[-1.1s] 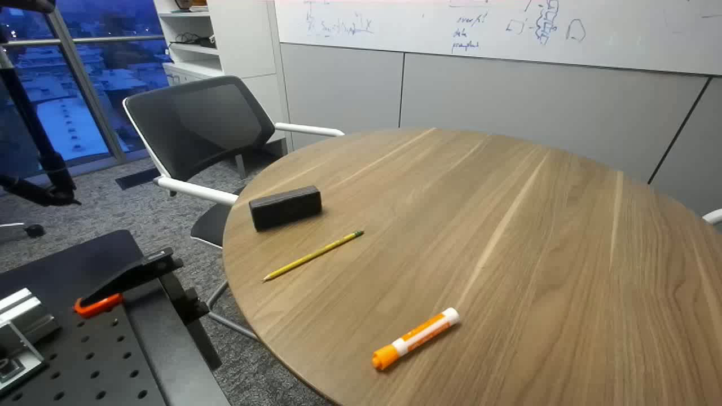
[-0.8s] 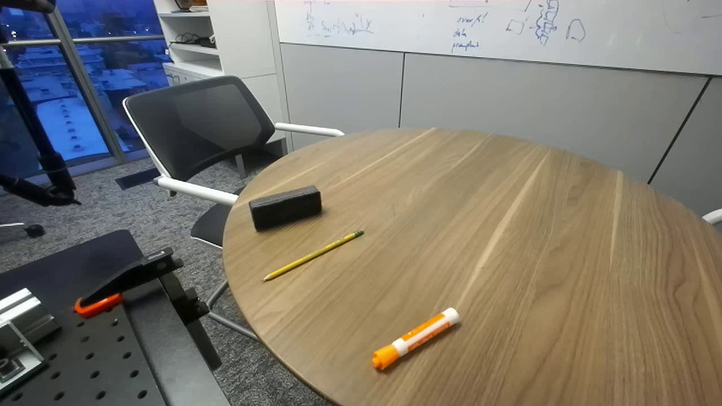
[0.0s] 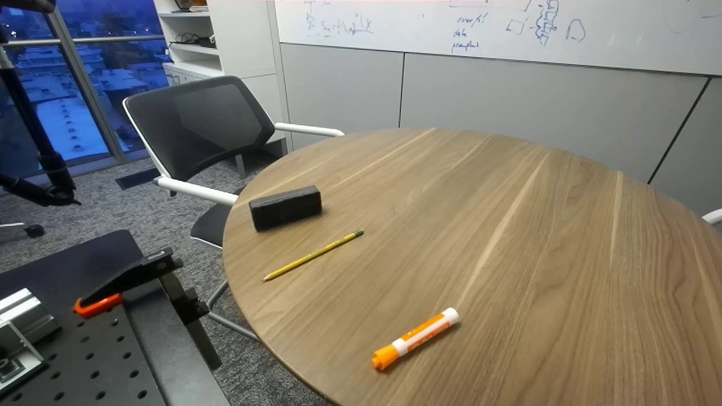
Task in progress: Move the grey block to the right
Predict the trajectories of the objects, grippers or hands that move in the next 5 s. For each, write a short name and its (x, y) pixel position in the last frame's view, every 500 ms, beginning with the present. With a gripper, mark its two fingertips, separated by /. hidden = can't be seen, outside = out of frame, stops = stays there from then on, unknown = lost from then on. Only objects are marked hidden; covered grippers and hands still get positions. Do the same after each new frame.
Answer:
dark grey block: (285, 208) (285, 208) (285, 208) (285, 208) (286, 208) (291, 206) (355, 168) (494, 165) (601, 208) (607, 244) (611, 265)
gripper: outside (226, 105)/(200, 86) (251, 149)/(235, 127) (282, 182)/(271, 161) (280, 216)/(273, 200) (291, 211)/(288, 205) (344, 169)/(340, 163) (491, 157)/(487, 147) (614, 259)/(611, 238) (629, 275)/(629, 259) (573, 288)/(569, 253)

